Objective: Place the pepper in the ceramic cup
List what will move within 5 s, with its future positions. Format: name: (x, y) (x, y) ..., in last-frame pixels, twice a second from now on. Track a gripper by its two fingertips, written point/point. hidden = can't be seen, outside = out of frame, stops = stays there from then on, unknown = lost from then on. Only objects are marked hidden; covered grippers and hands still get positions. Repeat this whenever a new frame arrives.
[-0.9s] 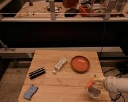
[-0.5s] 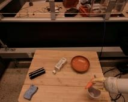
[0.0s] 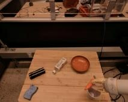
orange pepper: (90, 85) (89, 85) (90, 86) (91, 87) (93, 88) (96, 91) (97, 93) (97, 92) (96, 91) (95, 89) (94, 88)
robot's right gripper: (93, 84)/(93, 83) (92, 84)/(92, 83) (93, 85)/(93, 84) (94, 87)/(93, 86) (96, 87)/(95, 86) (99, 90)/(99, 89) (100, 93)/(100, 91) (98, 91)/(98, 90) (98, 90)/(98, 89) (97, 89)/(97, 88) (96, 89)/(96, 86)

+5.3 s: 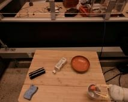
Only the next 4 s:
orange pepper: (93, 88) (92, 90) (91, 91) stops
robot's right gripper: (95, 93)/(95, 82) (96, 97)/(97, 78) (96, 97)/(96, 78) (97, 97)/(97, 78) (97, 96)/(94, 76) (97, 94)/(94, 75) (96, 93)/(92, 75) (96, 93)/(92, 75) (96, 93)/(91, 75)

